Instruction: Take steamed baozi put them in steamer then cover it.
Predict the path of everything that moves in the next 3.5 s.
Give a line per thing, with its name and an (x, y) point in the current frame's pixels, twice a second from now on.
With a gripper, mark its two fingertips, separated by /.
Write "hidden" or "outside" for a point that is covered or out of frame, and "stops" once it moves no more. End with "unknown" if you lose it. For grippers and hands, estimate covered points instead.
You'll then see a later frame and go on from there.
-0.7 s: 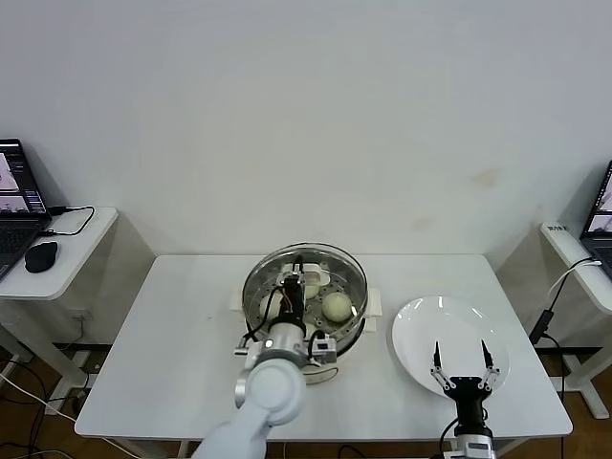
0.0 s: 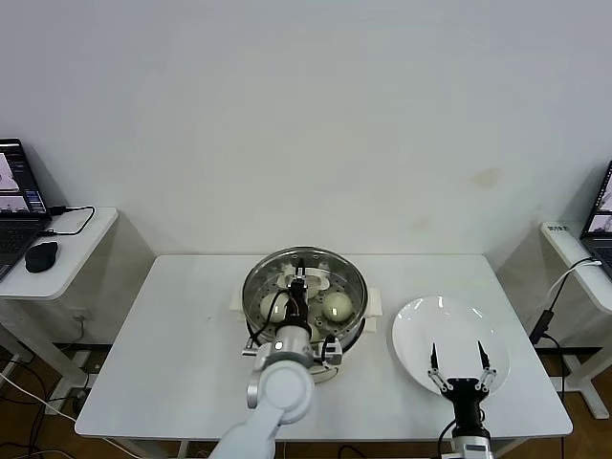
robot's left gripper: (305, 260)/(305, 262) (308, 262)/(308, 264) (308, 262)/(309, 269) (292, 260)/(298, 284) (229, 281)/(263, 306) (147, 334)/(197, 340) (119, 371)/(167, 368) (119, 382)/(166, 378)
robot's right gripper: (484, 344)/(441, 344) (483, 345)/(440, 346) (481, 346)/(438, 346) (481, 348)/(439, 349) (483, 352)/(440, 354) (474, 357)/(432, 362) (457, 362)/(416, 371) (450, 364)/(410, 375)

